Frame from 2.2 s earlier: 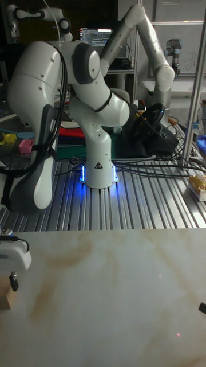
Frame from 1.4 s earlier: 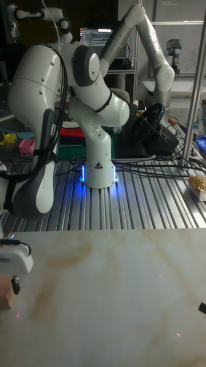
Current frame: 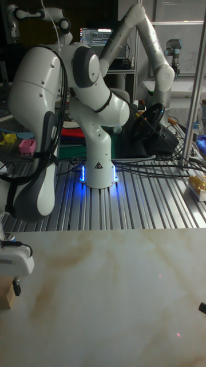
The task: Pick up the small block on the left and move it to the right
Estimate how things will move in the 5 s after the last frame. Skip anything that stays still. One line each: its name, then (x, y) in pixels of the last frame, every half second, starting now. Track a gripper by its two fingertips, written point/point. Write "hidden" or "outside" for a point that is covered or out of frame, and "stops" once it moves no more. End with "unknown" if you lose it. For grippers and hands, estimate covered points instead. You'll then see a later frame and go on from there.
small wooden block: (2, 292) (2, 292) (2, 292) (3, 292) (3, 292) (4, 290) (5, 287) (6, 284) (8, 279) (11, 273) (16, 269)
white two-finger gripper: (0, 293)/(18, 295) (0, 293)/(18, 295) (0, 293)/(18, 295) (0, 293)/(14, 295) (0, 293)/(13, 295) (0, 291)/(14, 293) (0, 288)/(15, 290) (0, 284)/(16, 287) (0, 279)/(19, 282) (0, 273)/(22, 276) (1, 268)/(27, 271)

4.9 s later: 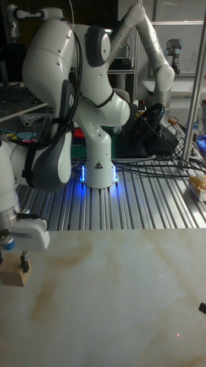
small wooden block: (15, 270) (20, 266) (25, 262) (30, 260) (35, 259) (37, 258) (38, 258) (39, 257) stops
white two-finger gripper: (0, 269)/(26, 272) (6, 265)/(32, 268) (11, 261)/(37, 264) (16, 259)/(42, 262) (21, 257)/(47, 261) (23, 257)/(49, 260) (24, 257)/(50, 260) (25, 257)/(52, 259) (25, 259)/(52, 258) stops

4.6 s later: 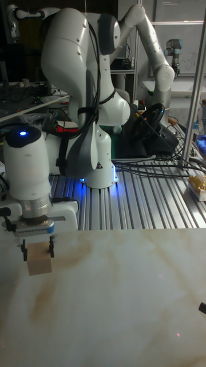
small wooden block: (39, 258) (40, 258) (44, 258) (51, 259) (68, 255) (88, 250) (100, 247) (111, 243) (120, 242) (129, 243) (137, 244)
white two-finger gripper: (25, 261)/(52, 257) (26, 260)/(53, 257) (30, 260)/(57, 258) (38, 261)/(65, 258) (55, 256)/(81, 255) (75, 251)/(101, 252) (88, 247)/(113, 249) (98, 243)/(123, 245) (108, 241)/(132, 244) (116, 242)/(141, 246) (125, 243)/(149, 247)

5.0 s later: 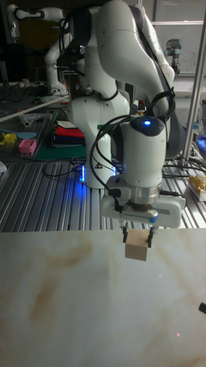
small wooden block: (137, 244) (141, 243) (144, 242) (147, 241) (148, 245) (148, 249) (146, 254) (146, 258) (147, 262) (147, 266) (146, 268)
white two-finger gripper: (125, 243)/(149, 247) (128, 242)/(153, 245) (132, 242)/(157, 243) (136, 242)/(160, 242) (136, 246)/(160, 246) (135, 250)/(160, 249) (134, 255)/(160, 255) (134, 259)/(159, 259) (134, 264)/(160, 264) (134, 267)/(159, 267) (134, 269)/(159, 269)

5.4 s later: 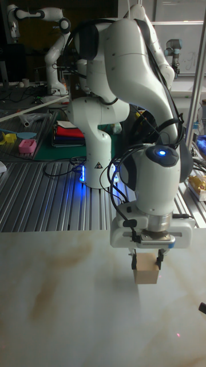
small wooden block: (146, 268) (146, 268) (146, 268) (146, 268) (146, 268) (146, 268) (147, 270) (148, 274) (148, 276) (149, 277) (149, 278)
white two-finger gripper: (134, 269)/(159, 269) (134, 269)/(159, 269) (134, 269)/(159, 270) (134, 269)/(159, 270) (134, 269)/(159, 270) (134, 268)/(159, 270) (135, 271)/(160, 272) (135, 275)/(161, 276) (136, 277)/(161, 278) (136, 278)/(161, 279) (136, 280)/(161, 281)

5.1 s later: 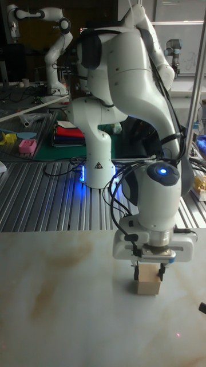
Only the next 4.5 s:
white two-finger gripper: (136, 280)/(161, 281) (136, 280)/(162, 281) (135, 280)/(163, 282) (133, 280)/(164, 282) (132, 280)/(166, 283) (134, 277)/(162, 279) (135, 274)/(157, 276) (137, 271)/(153, 272) (138, 268)/(149, 269) (140, 265)/(145, 265)

